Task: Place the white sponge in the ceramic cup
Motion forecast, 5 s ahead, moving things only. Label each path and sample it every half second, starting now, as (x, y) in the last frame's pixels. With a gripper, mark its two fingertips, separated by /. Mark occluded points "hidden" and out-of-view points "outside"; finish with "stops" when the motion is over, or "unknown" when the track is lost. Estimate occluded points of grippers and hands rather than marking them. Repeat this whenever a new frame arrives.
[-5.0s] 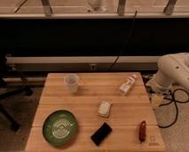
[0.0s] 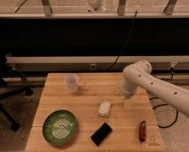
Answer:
robot's right gripper: (126, 111)/(117, 93) (122, 112)/(112, 95) (120, 114)/(109, 97) (116, 114)/(105, 98) (114, 115)/(102, 99) (112, 116)/(101, 101) (112, 117)/(100, 101) (112, 117)/(100, 102) (112, 117)/(100, 102) (112, 117)/(100, 102) (111, 117)/(99, 103)

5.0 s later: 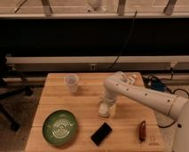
white sponge: (105, 109) (102, 106) (100, 103) (97, 101) (95, 98) (93, 95) (90, 93) (88, 90) (86, 87) (82, 86) (79, 85)
robot's right gripper: (111, 117)/(99, 103) (108, 113)/(102, 107) (105, 110)/(105, 109) (105, 108)/(105, 107) (105, 104)/(104, 103) (102, 98)/(101, 98) (99, 94)/(98, 93) (93, 89)/(92, 88) (89, 87)/(89, 86) (86, 85)/(85, 85) (83, 85)/(82, 84)

